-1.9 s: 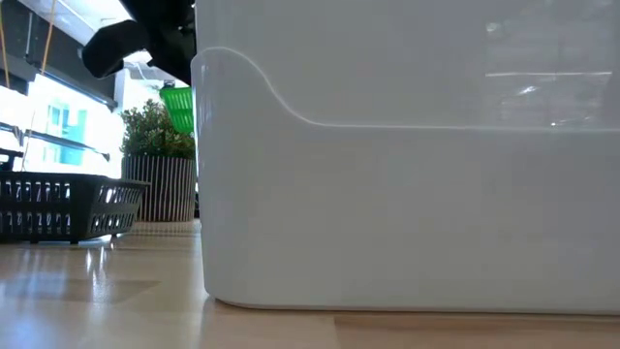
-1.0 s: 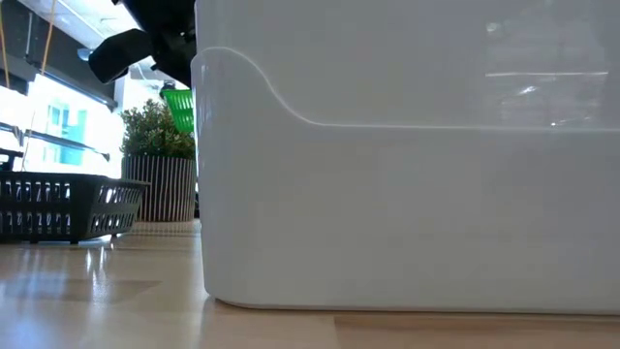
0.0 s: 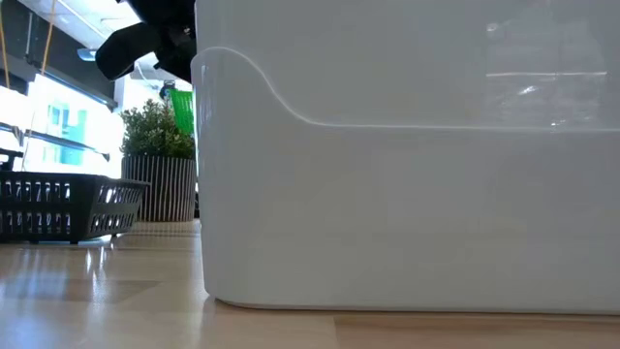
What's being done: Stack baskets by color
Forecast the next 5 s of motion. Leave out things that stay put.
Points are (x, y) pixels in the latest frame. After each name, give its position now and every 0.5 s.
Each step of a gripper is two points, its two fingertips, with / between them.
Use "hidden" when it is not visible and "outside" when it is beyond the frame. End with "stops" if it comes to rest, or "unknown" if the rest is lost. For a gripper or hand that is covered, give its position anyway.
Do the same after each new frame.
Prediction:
small green basket: (201, 111) (207, 126) hidden hidden hidden hidden hidden hidden hidden hidden hidden
black robot gripper: (222, 104)/(228, 102) (208, 104)/(239, 100) (205, 95)/(239, 91) (199, 74)/(234, 70) (198, 77)/(233, 73) (198, 77)/(233, 73) (198, 77)/(233, 73) (199, 77)/(234, 73) (207, 74)/(242, 70) (227, 64)/(262, 59) (247, 53)/(281, 48)

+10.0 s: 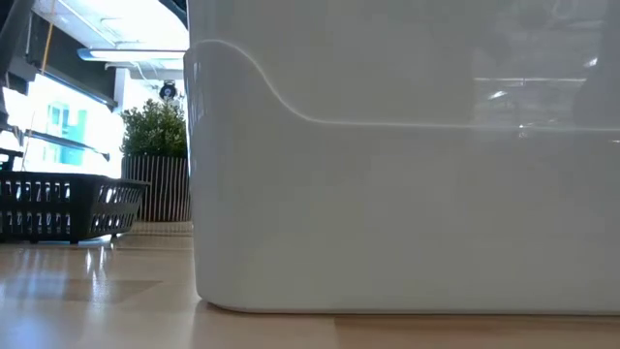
black robot gripper: outside outside outside outside outside outside outside (228, 82)/(260, 78) (217, 65)/(247, 60) (212, 58)/(242, 53) (211, 58)/(240, 53)

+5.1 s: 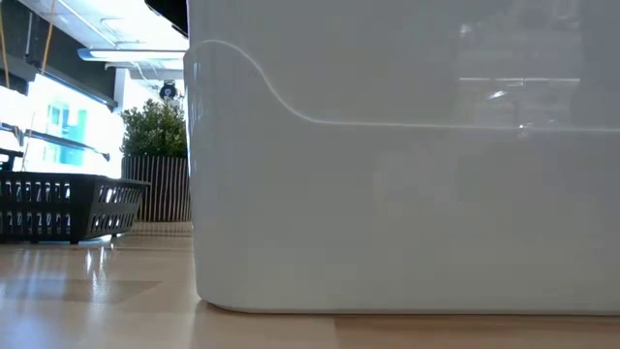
large white plastic bin: (414, 151) (407, 148) (396, 149) stops
black robot gripper: (211, 58)/(240, 53) (205, 53)/(232, 48) (193, 47)/(221, 42) (192, 47)/(219, 42) outside outside outside outside outside outside outside

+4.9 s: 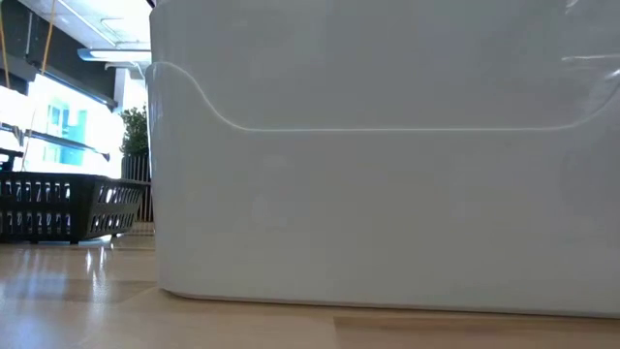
black robot gripper: outside outside outside outside outside (176, 61)/(202, 59) (171, 71)/(196, 69) (166, 77)/(191, 75) (164, 78)/(189, 76) (162, 79)/(186, 77) (160, 80)/(184, 78)

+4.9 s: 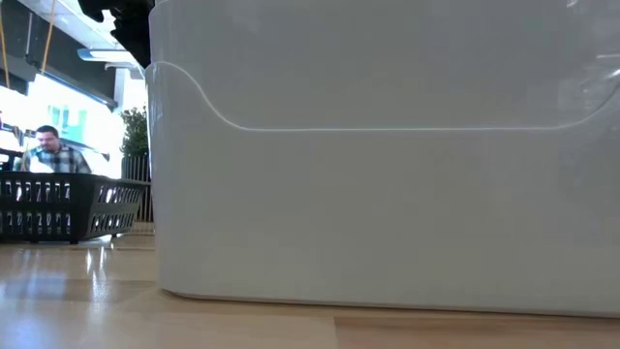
black slotted basket: (60, 207) (60, 207) (60, 207) (60, 207) (60, 207) (60, 207) (60, 207) (66, 191) (124, 143) hidden hidden
black robot gripper: (161, 80)/(184, 78) (159, 80)/(182, 78) (139, 87)/(156, 90) (91, 98)/(107, 108) (22, 105)/(48, 119) (5, 160)/(12, 172) (0, 188)/(1, 194) (22, 182)/(25, 186) (103, 141)/(108, 144) (184, 121)/(190, 124) (232, 136)/(238, 139)

